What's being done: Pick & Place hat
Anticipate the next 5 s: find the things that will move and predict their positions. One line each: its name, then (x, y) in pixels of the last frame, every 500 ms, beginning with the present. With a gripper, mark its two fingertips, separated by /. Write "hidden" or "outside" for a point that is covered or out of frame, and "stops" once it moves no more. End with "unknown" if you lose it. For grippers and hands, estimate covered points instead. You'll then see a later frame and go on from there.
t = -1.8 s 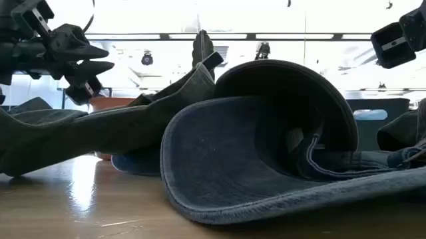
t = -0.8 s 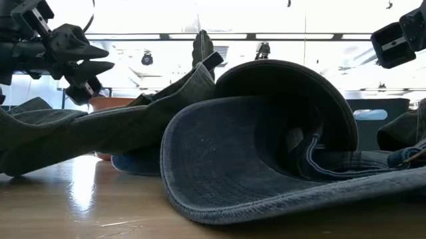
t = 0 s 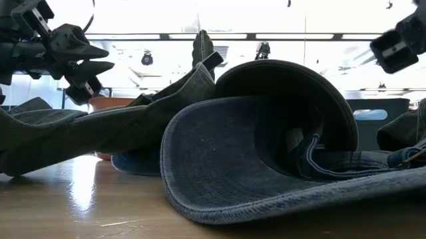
black baseball cap: (286, 123) (286, 123) (286, 123) (286, 123) (286, 123) (287, 123) (288, 123) (294, 121) (304, 96) (267, 44) (275, 50)
robot's left gripper: (110, 67)/(106, 58) (110, 67)/(106, 58) (111, 67)/(106, 59) (113, 70)/(110, 62) (113, 70)/(110, 62) (113, 70)/(110, 62) (113, 77)/(109, 69) stops
robot's right gripper: outside (374, 4)/(361, 35) (348, 35)/(348, 63) (346, 62)/(352, 79) (303, 69)/(308, 79) (286, 73)/(300, 70) (259, 102)/(274, 92) (276, 82)/(285, 77) (314, 30)/(315, 30) outside outside

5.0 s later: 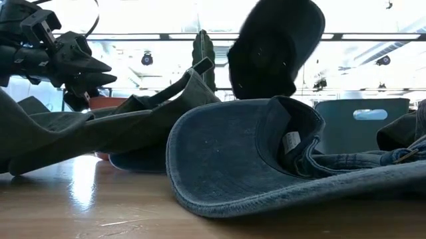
black baseball cap: (275, 50) (288, 42) (302, 34) (331, 76) (358, 112) (366, 121) (365, 126) (365, 129) stops
teal plastic basket: (354, 129) (354, 129) (354, 129) (354, 129) (363, 129) (369, 129) stops
robot's right gripper: outside outside outside (347, 41)/(348, 41) (365, 83)/(365, 83) (363, 92)/(363, 88) (360, 55)/(357, 63) (322, 9)/(319, 35) (283, 42)/(277, 60) (249, 88)/(238, 100) (268, 68)/(255, 82)

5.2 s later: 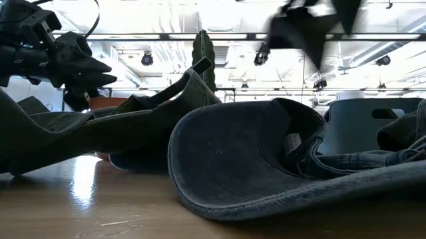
charcoal baseball cap: (411, 135) (411, 135) (411, 135) (411, 135) (416, 139) hidden hidden hidden hidden hidden (405, 97)
blue denim cap: (296, 160) (296, 160) (296, 160) (296, 160) (297, 160) (303, 159) (311, 159) stops
robot's right gripper: (341, 49)/(319, 77) outside outside (389, 79)/(369, 98) (418, 144)/(390, 155) outside outside outside/(418, 114) outside outside outside

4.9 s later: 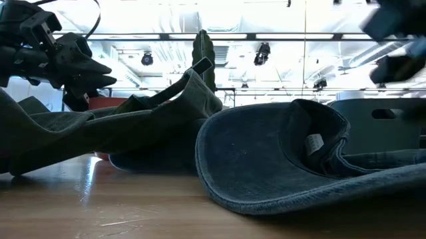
charcoal baseball cap: (421, 112) (354, 57) (355, 89) (359, 108) (358, 112) (352, 101) (355, 101) (356, 102) (356, 102) (356, 102) hidden
blue denim cap: (315, 159) (311, 159) (311, 159) (311, 159) (311, 159) (311, 159) (311, 159) (311, 159) (311, 159) (316, 160) (312, 119)
robot's right gripper: outside (353, 40)/(353, 40) (381, 75)/(381, 75) (378, 95)/(378, 95) (375, 106)/(387, 105) (348, 71)/(363, 70) (343, 70)/(352, 69) (299, 64)/(296, 73) (273, 92)/(262, 103) (254, 127)/(245, 137) (255, 106)/(254, 111)

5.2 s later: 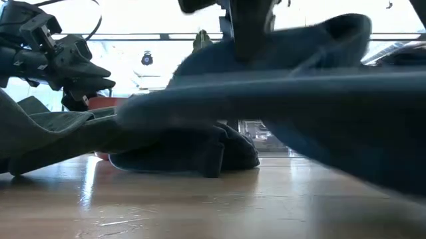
blue denim cap: (310, 99) (300, 91) (290, 84) (285, 90) (282, 104) (280, 119) (279, 125) stops
dark blue baseball cap: (185, 147) (185, 147) (185, 147) (185, 147) (185, 147) (185, 147) (185, 147) (185, 147) (185, 147) (180, 147) (170, 145)
olive green baseball cap: (132, 124) (132, 124) (132, 124) (132, 124) (132, 124) (132, 124) (132, 124) (132, 124) (132, 124) (128, 126) (122, 128)
robot's right gripper: (243, 64)/(243, 65) (257, 4)/(257, 4) (285, 15)/(285, 15) (287, 66)/(288, 66) (279, 94)/(279, 94) (273, 105)/(276, 105) (264, 88)/(274, 87) (255, 72)/(263, 73) (251, 95)/(255, 96) (217, 139)/(223, 125) (209, 150)/(216, 139)

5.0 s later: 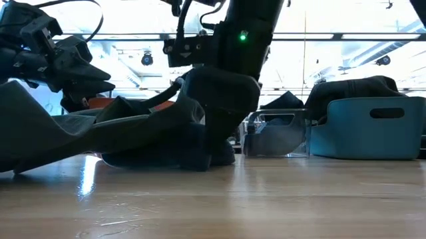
dark blue baseball cap: (170, 145) (168, 142) (202, 82) (248, 17) (264, 37) (269, 52) (270, 70) (269, 86) (267, 100) (268, 105) (270, 106)
olive green baseball cap: (122, 128) (118, 127) (123, 94) (168, 146) (173, 144) stops
olive green baseball cap: (29, 128) (27, 128) (30, 137) (39, 139) stops
robot's right gripper: (209, 150)/(216, 139) (203, 144)/(204, 144) (208, 41)/(208, 41) outside (253, 6)/(254, 7) (241, 16)/(242, 16) (259, 38)/(259, 38) (267, 63)/(267, 63) (258, 57)/(258, 58) (263, 81)/(266, 87) (262, 54)/(267, 68)

